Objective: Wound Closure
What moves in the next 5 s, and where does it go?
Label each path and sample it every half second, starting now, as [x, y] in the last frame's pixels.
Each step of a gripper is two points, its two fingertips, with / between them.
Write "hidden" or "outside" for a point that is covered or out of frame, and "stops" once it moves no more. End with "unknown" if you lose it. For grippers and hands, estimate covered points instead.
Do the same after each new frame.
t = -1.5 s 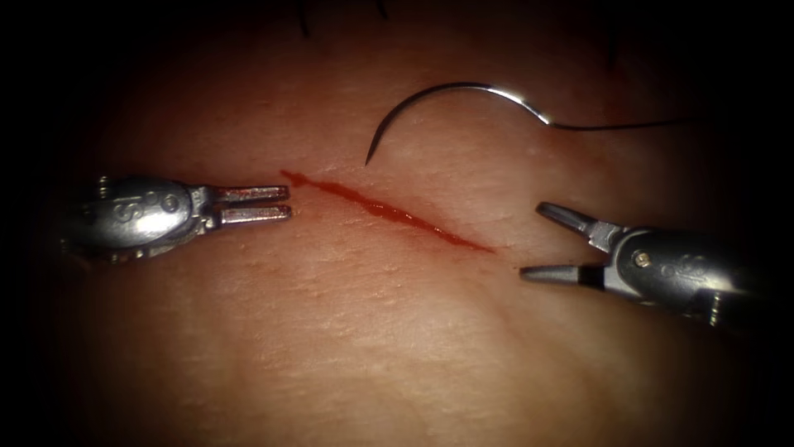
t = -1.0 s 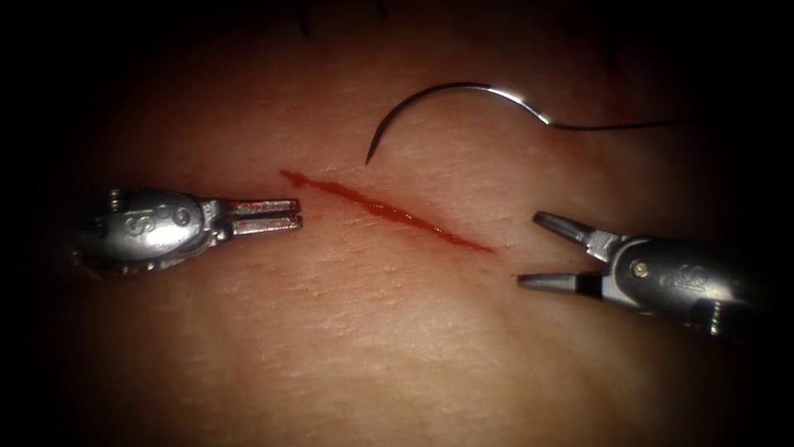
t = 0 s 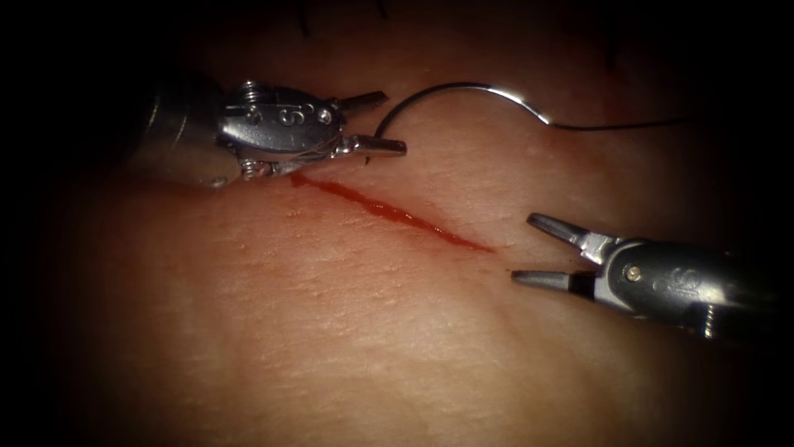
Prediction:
curved suture needle: [454, 104] [452, 105] [450, 106] [447, 112] [444, 120] [445, 125] [450, 129] [454, 132] [457, 135] [462, 139] [469, 147]
black suture thread: [623, 125] [623, 133] [624, 141] [620, 132] [614, 112] [608, 95] [601, 80] [600, 75] [602, 77] [603, 77] [597, 73]
left gripper: [387, 97]/[406, 149] [393, 99]/[410, 143] [399, 102]/[414, 138] [408, 113]/[420, 139] [418, 131]/[427, 144] [430, 143]/[437, 152] [445, 152]/[450, 161] [453, 156]/[457, 166] [456, 158]/[461, 168] [447, 153]/[459, 173] [387, 120]/[433, 192]
right gripper: [527, 219]/[511, 276] [527, 219]/[511, 275] [526, 219]/[510, 274] [523, 220]/[507, 273] [517, 222]/[501, 273] [526, 178]/[501, 228] [544, 105]/[505, 153] [538, 72]/[499, 114] [517, 67]/[488, 98] [499, 64]/[479, 87] [496, 72]/[478, 94]

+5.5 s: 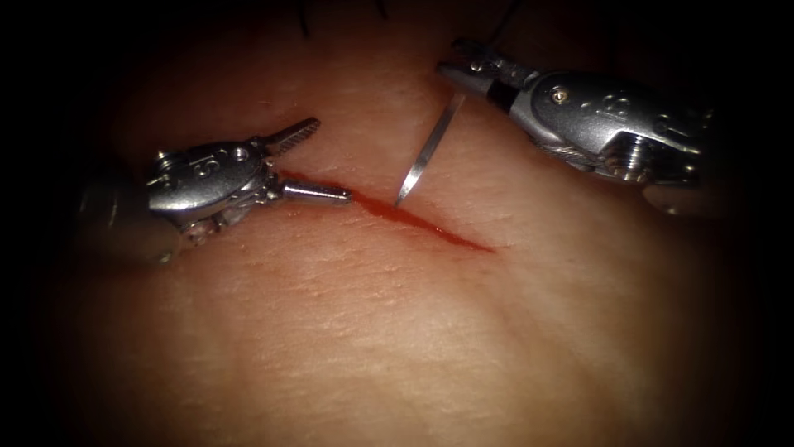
curved suture needle: [439, 128] [373, 87] [361, 79] [347, 78] [341, 80] [339, 80] [338, 85] [334, 95] [323, 113] [320, 125] [321, 134]
black suture thread: [506, 19] hidden hidden [283, 27] [281, 33] [277, 43] [270, 53] [287, 37] [288, 57] [292, 81] [298, 93]
left gripper: [319, 123]/[351, 196] [340, 217]/[344, 228] [340, 217]/[344, 228] [340, 223]/[344, 233] [339, 226]/[343, 236] [337, 227]/[341, 236] [334, 227]/[337, 237] [329, 227]/[331, 237] [324, 228]/[326, 237] stops
right gripper: [454, 45]/[438, 68] [365, 12]/[355, 30] [350, 15]/[339, 32] [331, 23]/[321, 39] [323, 29]/[314, 45] [324, 32]/[315, 48] [323, 38]/[316, 54] [317, 47]/[310, 63] [292, 57]/[293, 84] [285, 78]/[289, 101] [293, 89]/[295, 113]

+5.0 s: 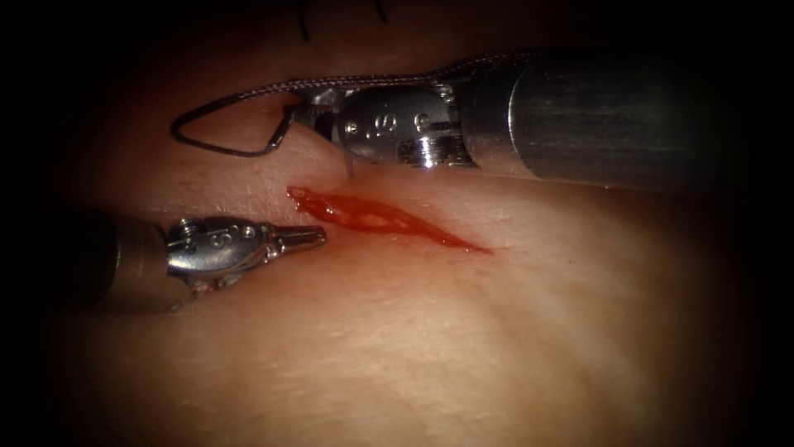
curved suture needle: [321, 134] [323, 138] [326, 137] [338, 129] [342, 128] [346, 123] [352, 117] [351, 116] [346, 126] [335, 166] [350, 155]
black suture thread: [298, 93] [306, 95] [300, 86] [271, 65] [290, 49] [318, 28] [344, 20] [342, 18] [341, 21] [336, 36] [361, 30]
right gripper: [293, 89]/[295, 113] [295, 95]/[299, 117] [296, 88]/[298, 115] [316, 69]/[307, 95] [326, 62]/[311, 83] [333, 56]/[320, 74] [346, 50]/[330, 70] [344, 49]/[328, 69] [339, 62]/[323, 81] [323, 110]/[307, 125] [346, 99]/[329, 113]

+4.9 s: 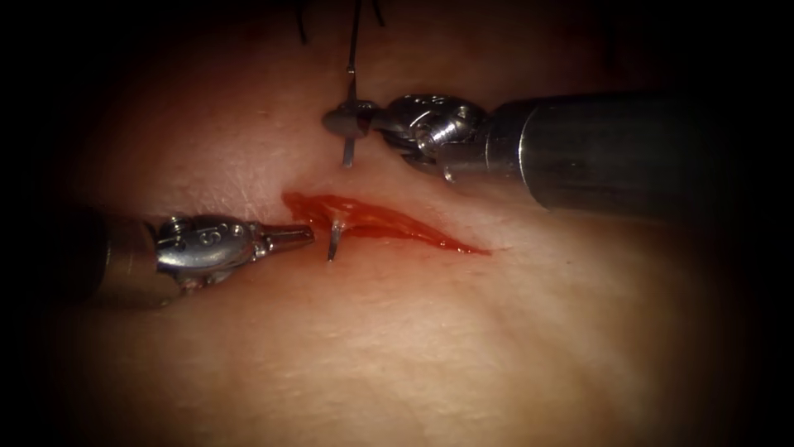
curved suture needle: [346, 160] [367, 135] [372, 128] [367, 133] [369, 133] [376, 127] [374, 127] [360, 132] [346, 146] [334, 163] [334, 175]
black suture thread: [356, 32] [382, 20] [397, 15] [392, 17] [396, 15] [414, 11] [421, 12] [407, 15] [388, 22] [368, 29] [341, 36]
right gripper: [340, 107]/[323, 120] [371, 70]/[356, 83] [379, 65]/[366, 76] [368, 80]/[357, 89] [372, 78]/[362, 87] [389, 66]/[377, 75] [389, 69]/[378, 78] [369, 83]/[360, 91] [348, 102]/[340, 111] [328, 116]/[317, 126] [309, 110]/[293, 122]

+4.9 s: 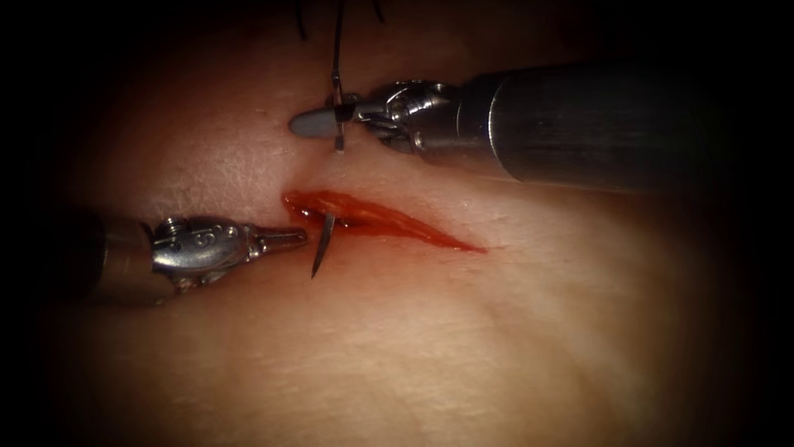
curved suture needle: [334, 176] [336, 172] [335, 171] [329, 179] [327, 184] [331, 183] [336, 183] [339, 177] [338, 182] [329, 211] [311, 121]
black suture thread: [339, 36] [348, 34] [364, 37] [361, 40] [354, 41] [358, 41] [362, 41] [360, 42] [359, 47] [374, 67] [404, 74]
left gripper: [304, 232]/[306, 242] [304, 232]/[306, 242] [304, 232]/[306, 242] [301, 234]/[304, 243] [303, 231]/[307, 249] [315, 223]/[320, 261] [326, 216]/[333, 272] [334, 218]/[341, 266] [336, 236]/[339, 262] [322, 267]/[320, 295] [306, 190]/[310, 223]
right gripper: [306, 113]/[290, 125] [320, 96]/[304, 111] [332, 92]/[316, 107] [326, 103]/[310, 118] [331, 104]/[313, 121] [361, 90]/[341, 114] [391, 76]/[368, 107] [412, 78]/[387, 112] [421, 96]/[397, 130] [410, 130]/[389, 168] [408, 147]/[387, 190]

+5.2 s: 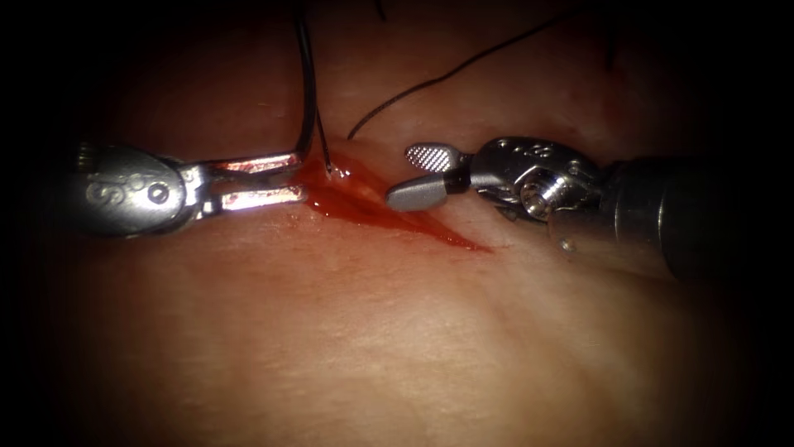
curved suture needle: [304, 86] [309, 50] [360, 144] [386, 161] [386, 165] [383, 166] [390, 166] [388, 169] [404, 177] [391, 177] [380, 179]
black suture thread: [416, 77] [416, 87] [416, 92] [416, 93] [416, 93] [416, 93] [416, 93] [416, 93] [416, 89] [409, 85] [408, 84]
left gripper: [300, 159]/[305, 194] [308, 92]/[318, 127] [375, 220]/[383, 250] [404, 243]/[409, 273] [407, 245]/[410, 275] [404, 248]/[408, 277] [411, 246]/[414, 274] [408, 250]/[413, 278] [325, 264]/[324, 285] [316, 209]/[314, 219] [342, 200]/[340, 207]
right gripper: [407, 154]/[386, 199] [416, 130]/[393, 173] [409, 83]/[388, 113] [398, 133]/[385, 159] [382, 134]/[369, 156] [377, 133]/[365, 151] [359, 129]/[347, 161] [359, 128]/[349, 147] [374, 112]/[365, 128] [357, 95]/[349, 115] [347, 93]/[339, 114]

